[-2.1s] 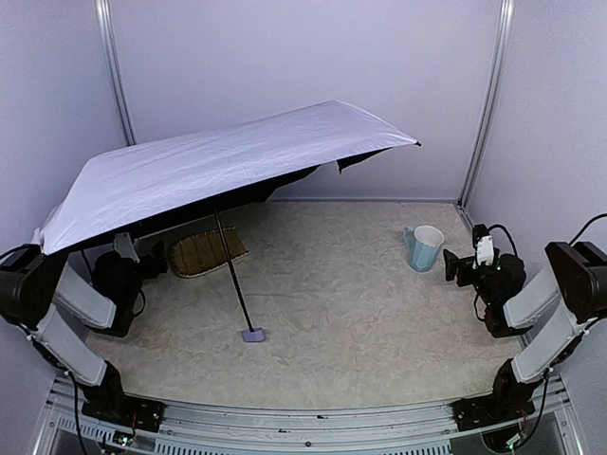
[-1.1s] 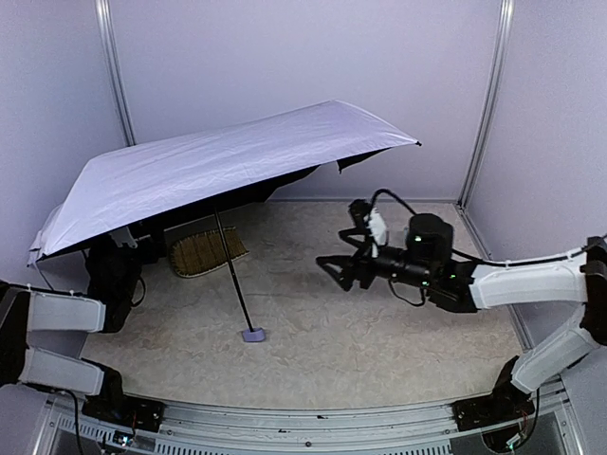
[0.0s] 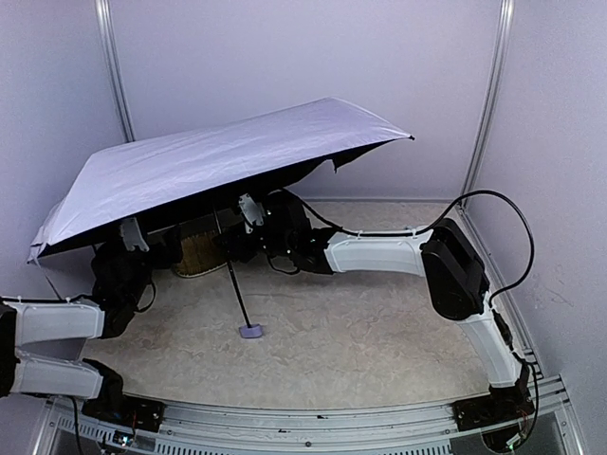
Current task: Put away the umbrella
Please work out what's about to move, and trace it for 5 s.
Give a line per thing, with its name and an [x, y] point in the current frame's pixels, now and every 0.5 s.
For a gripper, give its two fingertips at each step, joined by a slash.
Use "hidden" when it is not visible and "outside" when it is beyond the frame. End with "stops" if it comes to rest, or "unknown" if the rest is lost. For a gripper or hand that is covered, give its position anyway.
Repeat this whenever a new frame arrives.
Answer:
lavender folding umbrella: [215, 188] [217, 180] [246, 193] [262, 199] [257, 151] [274, 147] [278, 146] [283, 145] [283, 147] [283, 149] [286, 161]
robot's left gripper: [147, 230]/[179, 226] [170, 236]/[198, 239] [246, 252]/[269, 272] [287, 265]/[289, 268] [290, 272]/[291, 272] [305, 288]/[306, 288] [316, 286]/[316, 287] [316, 288]/[317, 288] [317, 288]/[317, 288] [316, 283]/[316, 284] [315, 283]/[315, 283]
robot's right gripper: [214, 241]/[230, 232] [225, 230]/[228, 229] [258, 204]/[261, 203] [274, 207]/[278, 207] [276, 174]/[302, 163] [279, 133]/[282, 134] [291, 119]/[292, 122] [297, 125]/[298, 128] [302, 119]/[304, 121] [301, 125]/[301, 125] [309, 126]/[319, 129]

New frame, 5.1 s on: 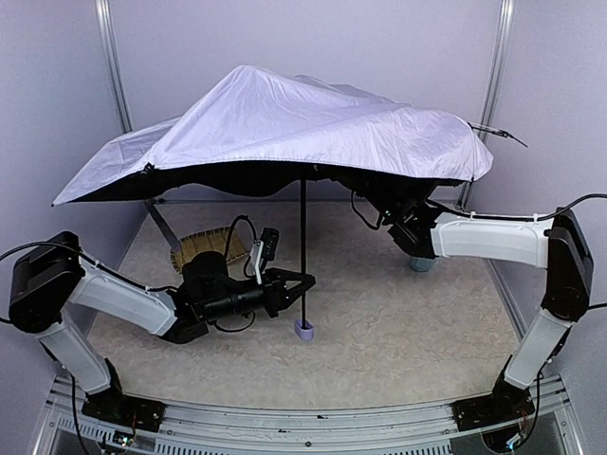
lavender folding umbrella: [286, 163] [284, 168] [281, 172] [286, 183] [294, 197] [290, 204] [292, 203] [291, 228] [283, 251] stops
robot's left gripper: [312, 279]/[313, 279] [311, 273]/[312, 273] [312, 274]/[313, 274] [311, 274]/[312, 274] [310, 273]/[311, 274] [303, 275]/[305, 276] [304, 274]/[306, 274] [289, 262]/[290, 263] [281, 280]/[281, 282] [276, 294]/[277, 295] [282, 297]/[282, 298]
robot's right gripper: [310, 129]/[325, 130] [302, 141]/[325, 138] [299, 129]/[319, 126] [295, 135]/[303, 134] [297, 134]/[304, 133] [297, 131]/[312, 128] [304, 137]/[311, 136] [282, 142]/[287, 140] [264, 176]/[268, 172] [268, 205]/[272, 201] [273, 208]/[278, 205]

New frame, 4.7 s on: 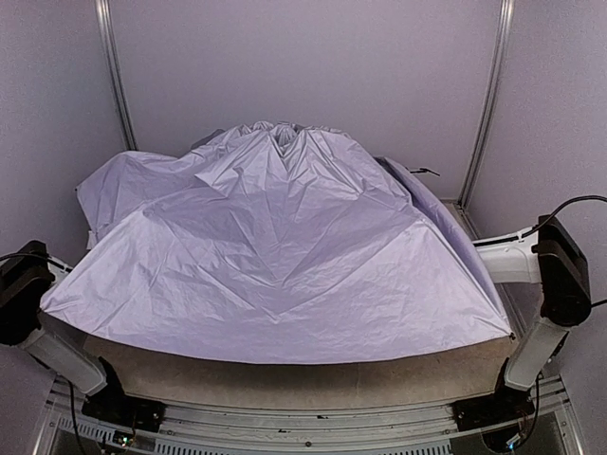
lavender folding umbrella: [280, 248] [283, 248] [306, 239] [311, 191] [351, 171] [336, 192] [318, 214] [306, 234] [297, 252] [292, 275] [288, 300]
robot's left gripper: [278, 298]/[279, 299] [288, 290]/[290, 292] [275, 270]/[287, 282] [241, 271]/[261, 280] [189, 252]/[212, 249] [145, 231]/[167, 221] [123, 209]/[145, 198] [161, 222]/[183, 217] [179, 245]/[201, 244] [178, 236]/[202, 235] [149, 219]/[173, 213]
robot's right gripper: [271, 209]/[276, 205] [280, 200]/[284, 197] [299, 169]/[304, 167] [322, 98]/[327, 97] [379, 46]/[386, 45] [345, 111]/[350, 108] [301, 115]/[306, 112] [275, 236]/[278, 232] [281, 242]/[284, 238] [326, 104]/[331, 100] [309, 165]/[313, 160]

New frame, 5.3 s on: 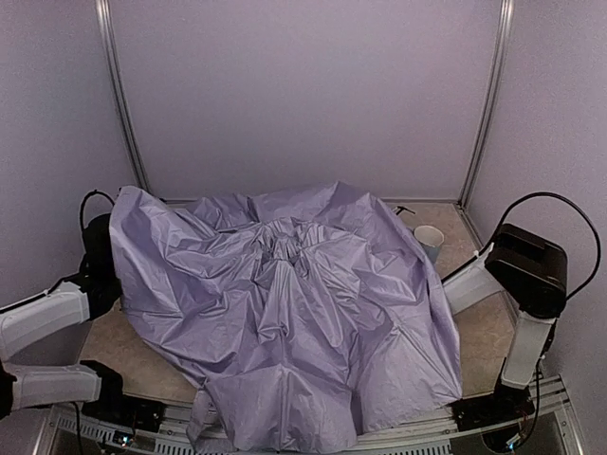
lavender folding umbrella: [286, 313] [293, 286] [299, 258] [311, 256] [332, 252] [360, 213] [384, 195] [367, 246] [340, 276] [308, 267] [273, 246]
robot's left gripper: [150, 221]/[174, 215] [175, 221]/[199, 221] [201, 183]/[220, 199] [153, 158]/[174, 165] [125, 164]/[160, 155] [186, 215]/[218, 220] [146, 201]/[173, 194] [272, 201]/[294, 221] [295, 209]/[314, 228] [283, 224]/[289, 231] [226, 199]/[232, 202]
robot's right gripper: [293, 286]/[295, 282] [293, 271]/[295, 267] [310, 216]/[313, 210] [335, 205]/[338, 201] [336, 211]/[339, 206] [354, 139]/[357, 134] [399, 148]/[403, 145] [339, 212]/[341, 207] [305, 257]/[306, 252] [312, 298]/[318, 257] [359, 269]/[375, 224]

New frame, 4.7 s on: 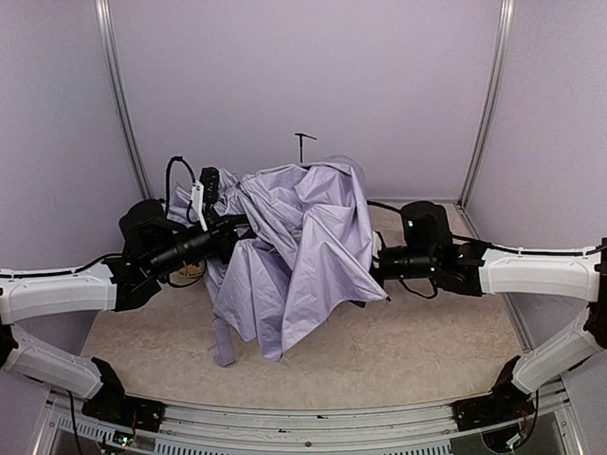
lavender folding umbrella: [283, 252] [268, 243] [279, 288] [280, 293] [286, 280] [276, 257] [279, 256] [284, 256] [317, 220] [324, 174] [323, 178]
robot's left gripper: [258, 211]/[263, 215] [234, 207]/[240, 211] [297, 247]/[302, 253] [307, 257]/[311, 261] [292, 234]/[294, 238] [274, 209]/[275, 213] [278, 212]/[279, 216] [278, 207]/[288, 222] [238, 209]/[258, 237] [284, 265]/[298, 302] [305, 286]/[305, 286]
robot's right gripper: [324, 288]/[335, 247] [376, 251]/[392, 201] [296, 292]/[302, 244] [292, 295]/[300, 249] [332, 279]/[345, 232] [328, 284]/[335, 241] [309, 268]/[309, 257] [317, 254]/[317, 253] [361, 218]/[362, 217] [368, 167]/[369, 166] [369, 172]/[370, 171]

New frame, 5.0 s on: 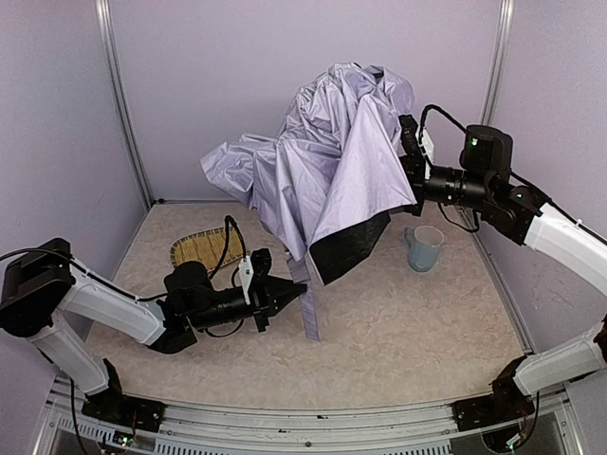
lavender folding umbrella: [322, 178] [337, 185] [299, 285] [298, 301] [298, 317] [298, 330] [303, 327] [308, 324] [310, 320] [310, 315] [313, 306]
robot's left gripper: [305, 286]/[305, 286] [284, 244]/[284, 244] [296, 210]/[296, 210] [300, 231]/[300, 231] [265, 173]/[291, 186] [234, 141]/[266, 151] [265, 248]/[283, 293] [292, 338]/[291, 385] [300, 338]/[300, 338] [300, 322]/[301, 323] [313, 263]/[313, 264]
robot's right gripper: [368, 172]/[369, 171] [381, 180]/[382, 178] [351, 320]/[350, 318] [340, 355]/[340, 353] [336, 353]/[336, 351] [340, 351]/[340, 350] [341, 343]/[341, 342] [339, 346]/[340, 344] [338, 353]/[339, 343] [328, 308]/[339, 278] [306, 308]/[313, 300]

